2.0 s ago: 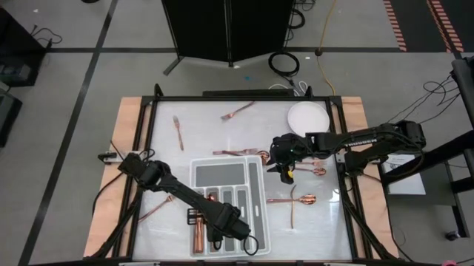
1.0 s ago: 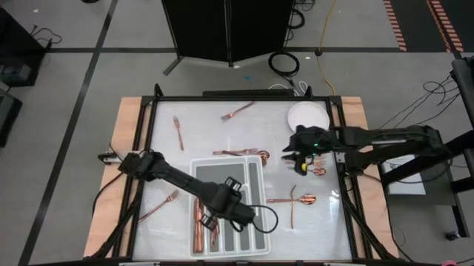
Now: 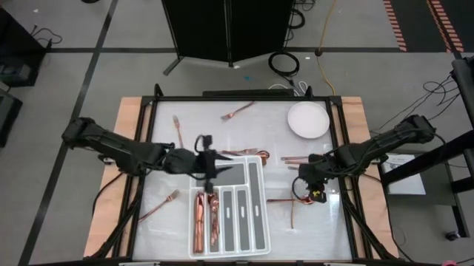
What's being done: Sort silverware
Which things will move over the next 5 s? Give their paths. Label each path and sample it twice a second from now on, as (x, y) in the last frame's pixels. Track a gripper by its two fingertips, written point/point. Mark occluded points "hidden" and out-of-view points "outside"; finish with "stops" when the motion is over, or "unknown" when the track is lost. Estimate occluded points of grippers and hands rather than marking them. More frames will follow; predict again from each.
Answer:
small copper spoon: (251, 157) (251, 157) (251, 157) (251, 157) (251, 156) (250, 156) (251, 153) (250, 145) stops
robot's left gripper: (234, 159)/(234, 166) (253, 153)/(253, 159) (253, 151)/(253, 157) (253, 153)/(252, 159) (252, 154)/(252, 160) (252, 155)/(252, 161) (252, 155)/(252, 161) (250, 159)/(250, 165) (249, 142)/(250, 146) (257, 142)/(258, 150) (255, 138)/(257, 148)
robot's right gripper: (306, 188)/(306, 183) (273, 158)/(274, 153) (267, 158)/(268, 153) (268, 155)/(270, 152) (264, 160)/(266, 157) (263, 159)/(265, 156) (265, 158)/(265, 158) (265, 138)/(265, 138) stops

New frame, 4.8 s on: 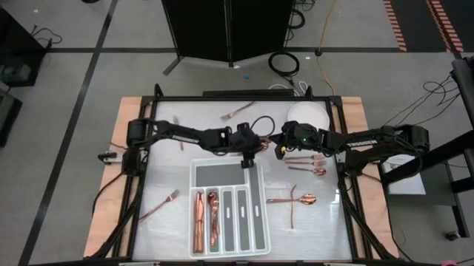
small copper spoon: (253, 144) (250, 143) (246, 142) (233, 141) (210, 157) (208, 194) (213, 217) (214, 219) stops
robot's left gripper: (257, 140)/(258, 150) (250, 134)/(252, 144) (252, 142)/(252, 145) (238, 127)/(238, 127) (211, 165)/(211, 165) (209, 197)/(209, 197) (219, 221)/(219, 221) (214, 222)/(217, 222) (218, 205)/(222, 208) (252, 169)/(253, 175) (253, 150)/(254, 155)
robot's right gripper: (269, 137)/(269, 137) (266, 138)/(266, 138) (264, 136)/(264, 136) (268, 131)/(268, 131) (273, 136)/(273, 136) (270, 147)/(270, 147) (269, 162)/(269, 162) (270, 170)/(270, 170) (273, 177)/(273, 177) (289, 175)/(289, 175) (305, 169)/(306, 168)

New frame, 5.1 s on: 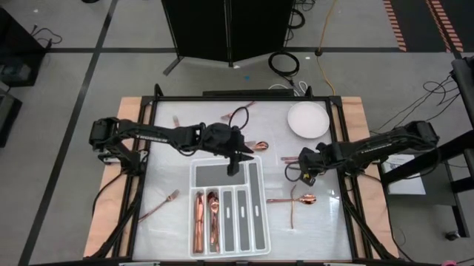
small copper spoon: (309, 170) (305, 167) (300, 165) (284, 163) (266, 171) (252, 179) (245, 180) (242, 177) (241, 176) (240, 174) (237, 164)
copper fork: (304, 157) (304, 153) (304, 149) stops
robot's left gripper: (253, 152)/(253, 157) (248, 152)/(248, 158) (234, 154)/(234, 159) (235, 163)/(235, 166) (238, 164)/(238, 165) (242, 170)/(243, 171) (240, 178)/(241, 179) (238, 180)/(239, 181) (238, 180)/(239, 181) (238, 181)/(238, 181) (240, 166)/(240, 166)
robot's right gripper: (306, 169)/(308, 165) (305, 172)/(308, 166) (307, 171)/(308, 171) (280, 159)/(280, 159) (264, 172)/(264, 172) (249, 179)/(249, 179) (245, 176)/(245, 176) (242, 175)/(242, 175) (242, 174)/(242, 174) (241, 175)/(239, 172) (255, 172)/(254, 166)

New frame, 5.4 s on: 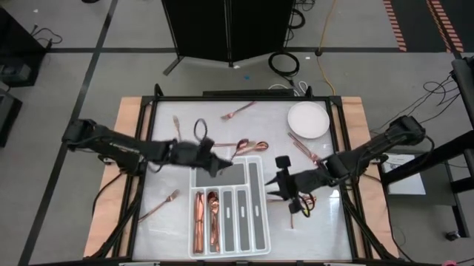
small copper spoon: (235, 154) (217, 182) (213, 203) (215, 213) (216, 213) (215, 212) (214, 215) (217, 219) stops
robot's left gripper: (232, 165)/(232, 165) (215, 193)/(215, 193) (213, 218)/(214, 218) (215, 225)/(215, 226) (218, 224)/(218, 224) (215, 222)/(215, 222) (210, 223)/(210, 223) (216, 229)/(216, 229) (214, 226)/(214, 226) stops
robot's right gripper: (267, 192)/(265, 185) (264, 203)/(262, 196) (254, 206)/(252, 199) (251, 210)/(250, 203) (253, 213)/(251, 206) stops

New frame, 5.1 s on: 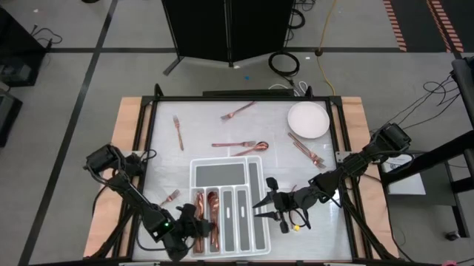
copper fork: (235, 145) (235, 145) (235, 145) (235, 145) (235, 145) (235, 145) (235, 145) (234, 142) (233, 138) stops
robot's left gripper: (213, 224)/(218, 225) (213, 222)/(219, 226) (209, 200)/(213, 207) (231, 184)/(232, 194) (235, 162)/(236, 171) (217, 165)/(218, 174) (215, 160)/(216, 170) stops
robot's right gripper: (254, 215)/(253, 208) (255, 215)/(253, 208) (254, 214)/(253, 207) (248, 199)/(247, 193) (244, 177)/(245, 171) (255, 162)/(256, 156) (262, 144)/(263, 139) (258, 146)/(259, 141) (259, 146)/(260, 141) (259, 146)/(262, 141) (263, 139)/(265, 134)

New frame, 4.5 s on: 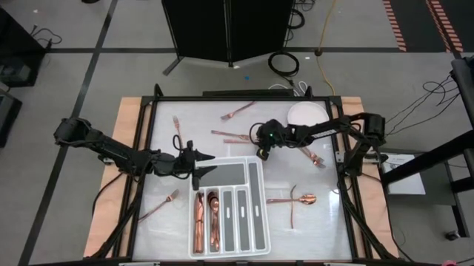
large copper spoon: (246, 142) (253, 142) (258, 142) (258, 140) (258, 140) (258, 140) (264, 137) (272, 140) (262, 143) (256, 149) (256, 159)
robot's left gripper: (216, 158)/(217, 167) (216, 158)/(218, 167) (216, 159)/(218, 168) (216, 159)/(218, 168) (216, 159)/(218, 168) (217, 161)/(218, 170) (217, 161)/(218, 170) (217, 161)/(218, 170) (217, 161)/(218, 170) (239, 159)/(238, 169) (258, 154)/(255, 160)
robot's right gripper: (259, 146)/(262, 141) (263, 139)/(265, 134) (261, 149)/(263, 144) (264, 144)/(265, 140) (266, 137)/(267, 134) (268, 143)/(271, 136) (275, 142)/(275, 141) (279, 146)/(279, 146) (267, 148)/(267, 148) (259, 153)/(259, 153) (259, 163)/(259, 163)

